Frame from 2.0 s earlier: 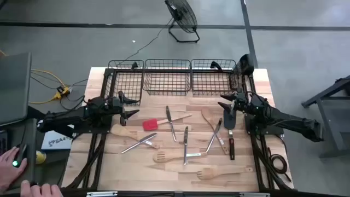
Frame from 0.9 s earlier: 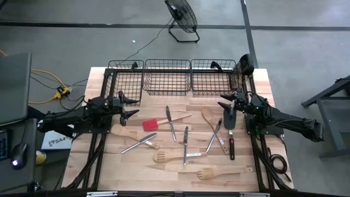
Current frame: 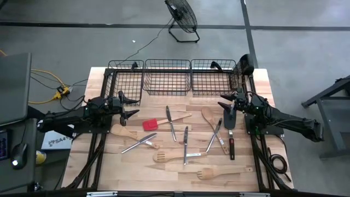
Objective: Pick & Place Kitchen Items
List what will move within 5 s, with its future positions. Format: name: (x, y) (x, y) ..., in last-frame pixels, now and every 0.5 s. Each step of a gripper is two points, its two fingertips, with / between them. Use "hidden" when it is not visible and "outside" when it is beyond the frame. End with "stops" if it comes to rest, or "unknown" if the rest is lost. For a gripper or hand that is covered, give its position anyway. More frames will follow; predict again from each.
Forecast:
robot's right gripper: (218, 102)/(220, 97) (218, 102)/(220, 97) (217, 104)/(218, 102) (218, 103)/(218, 104) (222, 97)/(224, 98) (225, 105)/(231, 107) (229, 123)/(236, 124) (230, 134)/(238, 134) (230, 135)/(238, 136) stops

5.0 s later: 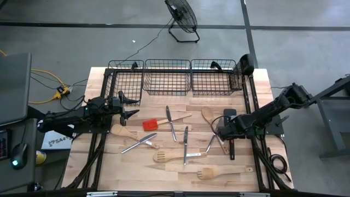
black spatula: (231, 132) (232, 132) (231, 131) (230, 129) (220, 115) (216, 86) (213, 75) (210, 64) (207, 59) (206, 64) (207, 67)
robot's right gripper: (228, 135)/(236, 136) (230, 135)/(234, 135) (230, 135)/(232, 135) (229, 132)/(231, 132) (218, 118)/(220, 118) (211, 85)/(213, 85) (204, 67)/(206, 68) (205, 65)/(206, 66) (203, 61)/(204, 62) (203, 63)/(204, 64) (200, 68)/(200, 69)

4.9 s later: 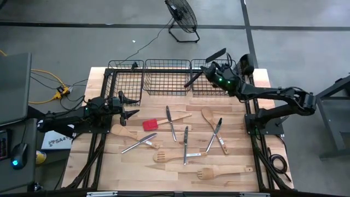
black spatula: (206, 67) (214, 67) (221, 65) (227, 64) (222, 64) (218, 65) (218, 67) (216, 70) (215, 71) (214, 74) (213, 77)
robot's right gripper: (200, 67)/(201, 68) (209, 68)/(210, 69) (220, 64)/(221, 64) (221, 69)/(223, 68) (223, 66)/(224, 65) (219, 66)/(221, 64) (220, 70)/(222, 69) (219, 72)/(220, 70) (217, 74)/(217, 72) (216, 78)/(216, 77) (215, 80)/(215, 78)

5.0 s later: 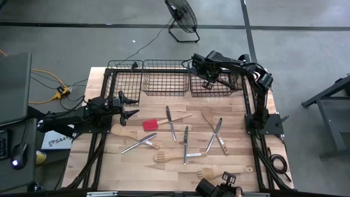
black spatula: (213, 77) (212, 77) (212, 77) (212, 77) (212, 77) (212, 78) (213, 79) (212, 82) stops
robot's right gripper: (215, 80)/(215, 78) (217, 81)/(219, 77) (217, 80)/(220, 76) (218, 82)/(222, 78) (218, 83)/(222, 78) (220, 85)/(223, 80) (223, 84)/(225, 82) (226, 81)/(226, 81) (217, 76)/(217, 75) (209, 82)/(213, 79) (207, 101)/(212, 99)

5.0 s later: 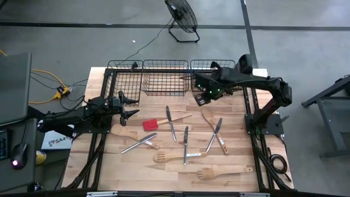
silver table knife: (214, 134) (214, 134) (214, 134) (214, 134) (214, 134) (214, 134) (214, 134) (214, 134) (213, 132) (212, 129) (209, 126)
robot's right gripper: (207, 101)/(212, 99) (205, 111)/(210, 110) (204, 124)/(209, 124) (207, 132)/(212, 133) (208, 136)/(215, 139) (208, 136)/(215, 139) (209, 134)/(216, 137) (211, 133)/(216, 135) (214, 134)/(215, 134) (214, 132)/(214, 133) (209, 128)/(209, 128)

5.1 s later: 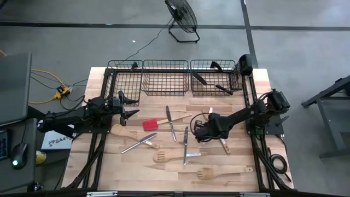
silver table knife: (207, 126) (193, 111) (185, 92) (179, 70) (173, 68) (172, 69) (172, 69) (171, 69) (169, 68) (169, 67) (164, 69)
robot's left gripper: (139, 102)/(140, 111) (139, 102)/(140, 111) (139, 102)/(140, 111) (139, 102)/(140, 111) (139, 102)/(140, 111) (139, 102)/(140, 111) (139, 102)/(140, 110) (139, 102)/(139, 110) (145, 93)/(147, 101) (161, 76)/(161, 83) (168, 74)/(167, 82)
robot's right gripper: (207, 127)/(208, 127) (194, 114)/(194, 114) (187, 96)/(188, 95) (177, 72)/(178, 71) (172, 71)/(172, 71) (173, 74)/(173, 73) (172, 73)/(172, 72) (170, 71)/(170, 70) (167, 71)/(168, 70) (167, 68)/(167, 67) (163, 71)/(163, 70)

